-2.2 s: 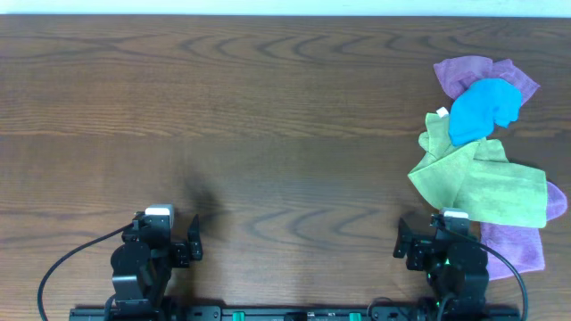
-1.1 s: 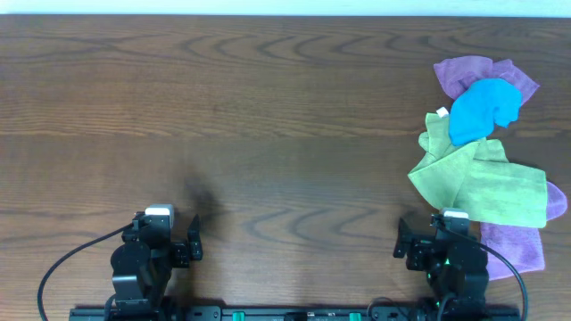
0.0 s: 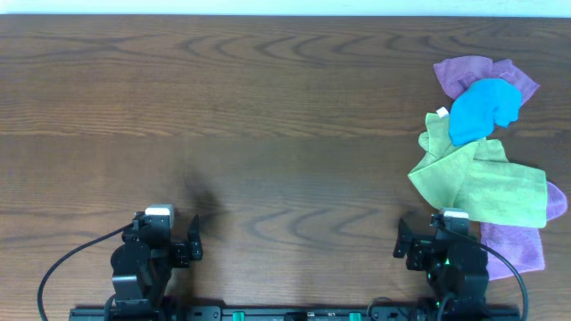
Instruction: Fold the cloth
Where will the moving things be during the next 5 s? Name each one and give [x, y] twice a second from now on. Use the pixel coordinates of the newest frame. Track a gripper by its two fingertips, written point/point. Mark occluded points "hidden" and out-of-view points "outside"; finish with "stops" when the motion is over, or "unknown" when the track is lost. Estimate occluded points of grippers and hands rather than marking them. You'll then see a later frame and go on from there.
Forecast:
light green cloth: [482, 185] [482, 185] [482, 185] [482, 185] [482, 185] [482, 185] [476, 182] [432, 153] [382, 135] [328, 137] [327, 137]
robot's right gripper: [402, 221]/[447, 225] [402, 221]/[447, 225] [413, 214]/[459, 224] [450, 160]/[497, 184] [466, 123]/[508, 149] [458, 129]/[498, 154] [455, 157]/[455, 157] [426, 95]/[426, 95] [320, 94]/[321, 94] [267, 98]/[295, 88] [311, 120]/[353, 114]

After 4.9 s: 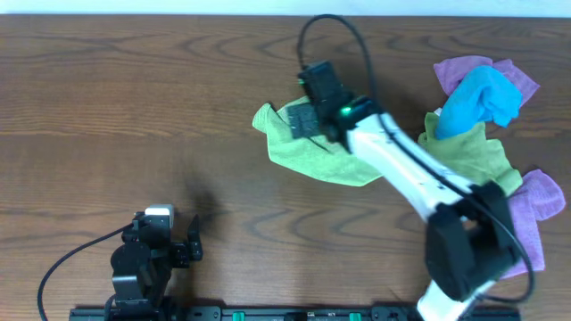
light green cloth: [327, 137] [327, 137] [327, 137] [327, 137] [327, 137] [327, 132] [328, 116] [309, 110] [270, 129] [249, 152] [249, 152]
robot's right gripper: [300, 118]/[342, 110] [373, 132]/[411, 147] [374, 157]/[408, 174] [382, 149]/[411, 166] [383, 148]/[408, 164] [394, 131]/[394, 131] [383, 61]/[383, 61] [300, 61]/[300, 61] [209, 150]/[212, 148] [220, 145]/[236, 139] [270, 123]/[288, 121]

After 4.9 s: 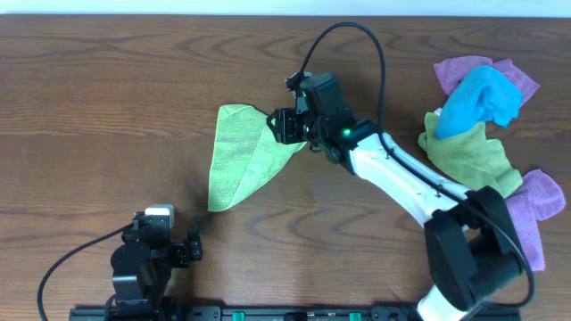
light green cloth: [249, 152] [249, 152] [247, 152] [257, 160] [267, 169] [277, 177] [279, 175] [279, 175] [291, 183] [292, 186] [293, 189]
robot's left gripper: [153, 216]/[196, 218] [153, 216]/[196, 218] [153, 216]/[196, 218] [153, 216]/[196, 218] [153, 216]/[196, 218] [153, 216]/[196, 218] [153, 216]/[196, 218] [153, 216]/[196, 218] [153, 216]/[196, 218] [151, 210]/[195, 213] [161, 200]/[204, 206]
robot's right gripper: [268, 121]/[287, 119] [272, 133]/[291, 132] [277, 137]/[277, 137] [298, 153]/[302, 152] [299, 165]/[323, 162] [295, 156]/[318, 153] [307, 153]/[314, 153] [317, 156]/[317, 156] [345, 195]/[345, 195] [331, 227]/[353, 224] [341, 202]/[372, 206]

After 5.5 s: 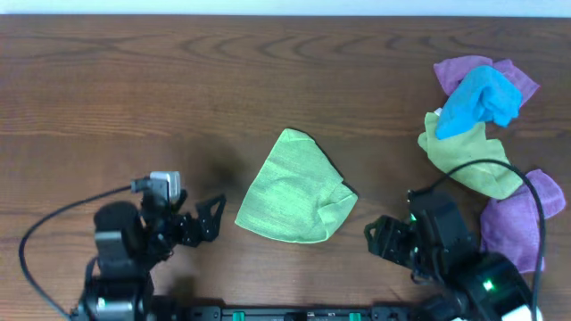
light green cloth: [294, 192] [294, 192] [294, 192] [294, 192] [296, 192] [296, 192] [296, 191] [299, 168] [301, 110] [297, 91] [304, 139]
robot's left gripper: [188, 192]/[224, 197] [223, 198]/[246, 188] [225, 213]/[247, 192] [226, 226]/[250, 202] [251, 216]/[253, 214] [252, 216]/[253, 215] [252, 216]/[253, 215] [260, 193]/[261, 193] [260, 72]/[260, 72] [243, 84]/[243, 83] [242, 171]/[242, 171]
robot's right gripper: [366, 229]/[392, 240] [362, 225]/[390, 237] [359, 221]/[389, 234] [356, 218]/[386, 230] [349, 214]/[379, 227] [322, 207]/[353, 217] [322, 217]/[342, 222] [324, 183]/[324, 183] [339, 92]/[339, 92] [345, 94]/[345, 94] [356, 172]/[356, 172]

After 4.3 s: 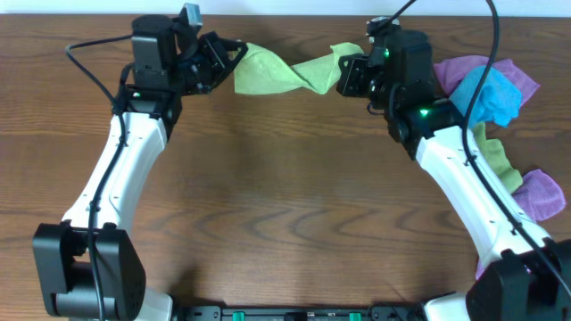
light green cloth: [294, 72] [301, 120] [309, 155] [312, 166] [312, 166] [312, 166] [312, 166] [312, 166] [314, 169] [320, 176] [322, 180]
robot's left gripper: [244, 49]/[245, 48] [239, 139]/[240, 139] [238, 185]/[238, 185] [238, 181]/[238, 180] [231, 186]/[253, 173] [230, 187]/[256, 171] [230, 186]/[256, 171] stops
robot's right gripper: [342, 61]/[342, 61] [352, 136]/[352, 136] [359, 193]/[362, 194] [349, 179]/[383, 184] [341, 175]/[370, 168] [348, 188]/[366, 183] [347, 189]/[366, 183] [348, 192]/[366, 187] [359, 192]/[359, 192] [363, 203]/[367, 203] [368, 212]/[368, 212]

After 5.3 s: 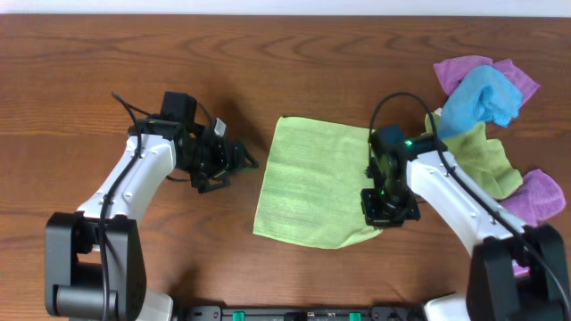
robot's left gripper: [231, 181]/[257, 166] [231, 177]/[258, 162] [230, 177]/[259, 161] [230, 177]/[259, 161] [230, 177]/[259, 161] [230, 177]/[259, 161] [230, 196]/[259, 177] [237, 222]/[263, 198] [245, 227]/[268, 203] [257, 225]/[283, 203] [273, 213]/[275, 211]
robot's right gripper: [376, 227]/[376, 227] [382, 230]/[401, 235] [344, 206]/[367, 211] [344, 218]/[364, 218] [355, 256]/[371, 258] [364, 241]/[385, 248] [374, 248]/[398, 264] [369, 245]/[393, 265] [368, 243]/[393, 264] stops

